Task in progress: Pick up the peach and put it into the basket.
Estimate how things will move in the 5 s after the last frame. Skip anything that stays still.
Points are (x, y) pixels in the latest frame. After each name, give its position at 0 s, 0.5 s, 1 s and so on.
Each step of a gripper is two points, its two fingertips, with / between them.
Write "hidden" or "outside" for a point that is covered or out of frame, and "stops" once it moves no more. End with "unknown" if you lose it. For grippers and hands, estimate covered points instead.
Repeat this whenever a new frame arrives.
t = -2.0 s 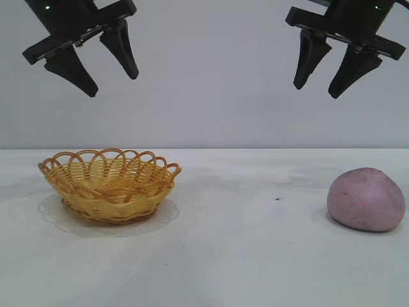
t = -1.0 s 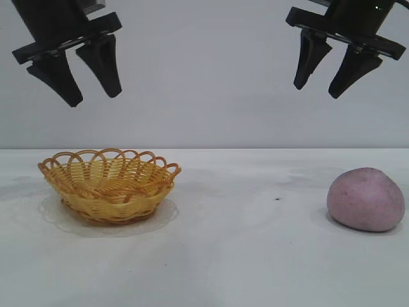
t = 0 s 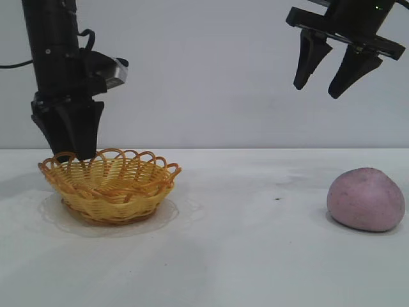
yellow wicker basket: (110, 186) (113, 184) (166, 132) (190, 135) (205, 173) (208, 187) stops
left gripper: (66, 162)/(87, 158) (79, 169)/(88, 171) (109, 113)/(118, 114) (119, 125)/(128, 118) (129, 175)/(138, 169) (124, 195)/(151, 177) (83, 157)/(130, 141) (31, 134)/(82, 131) outside outside outside

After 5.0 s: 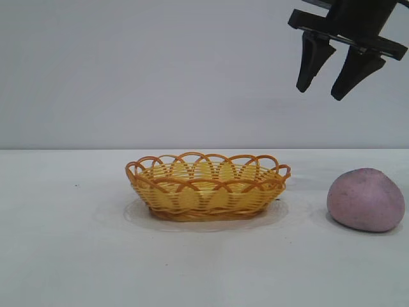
pink peach: (366, 200) (366, 200) (366, 200) (366, 200) (366, 200) (366, 200) (366, 201) (347, 189) (278, 124) (217, 112) (205, 160)
right gripper: (301, 90)/(337, 98) (302, 91)/(338, 99) (309, 71)/(343, 79) (322, 62)/(357, 73) (337, 56)/(373, 70) (333, 111)/(373, 114) (340, 173)/(371, 170) (337, 178)/(355, 171) (274, 108)/(289, 103) (216, 93)/(229, 89) (201, 133)/(225, 130)

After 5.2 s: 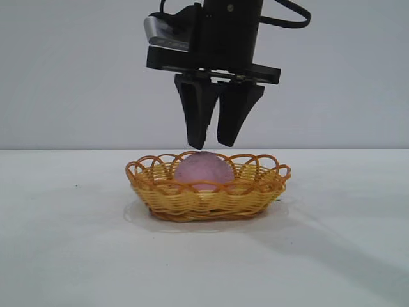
right gripper: (196, 147)/(226, 145) (255, 128)/(286, 126) (349, 106)/(373, 106) (397, 104)/(408, 103) outside outside outside outside outside outside outside

